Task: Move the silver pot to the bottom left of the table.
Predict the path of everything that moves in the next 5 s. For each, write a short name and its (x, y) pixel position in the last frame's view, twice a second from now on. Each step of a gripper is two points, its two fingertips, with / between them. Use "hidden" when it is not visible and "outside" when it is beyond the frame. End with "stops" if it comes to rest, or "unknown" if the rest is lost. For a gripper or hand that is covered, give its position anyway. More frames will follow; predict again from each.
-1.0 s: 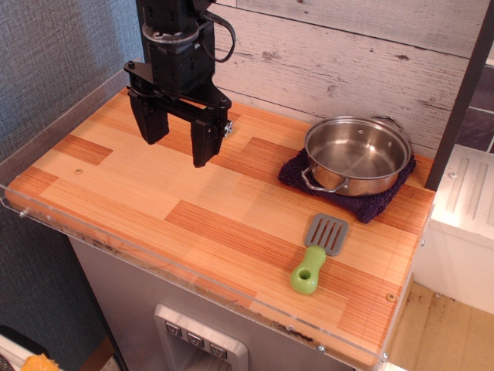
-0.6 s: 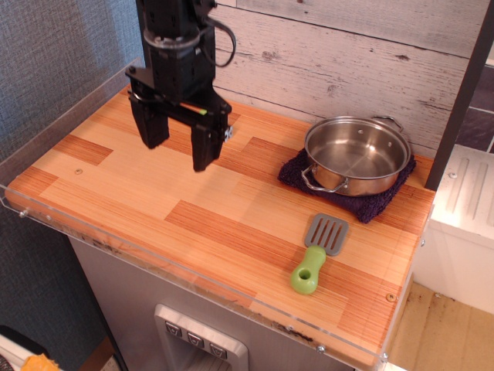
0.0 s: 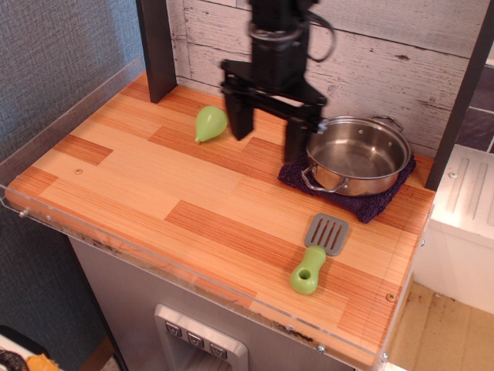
silver pot: (357, 156) (355, 157) (352, 158) (333, 166) (317, 140) (192, 110) (105, 140) (97, 152) (98, 154) (92, 160) (90, 161)
purple cloth: (347, 172) (347, 172) (345, 173) (337, 182) stops
grey spatula with green handle: (319, 252) (319, 252) (319, 252) (305, 261) stops
black robot gripper: (241, 138)/(292, 162) (268, 145)/(314, 163) (276, 160)/(316, 169) (277, 163)/(291, 164) (261, 133)/(274, 134) (136, 111)/(150, 112) (52, 140)/(66, 141) (43, 151)/(58, 152) (42, 154)/(59, 155) (20, 141)/(69, 150) (62, 124)/(121, 138)

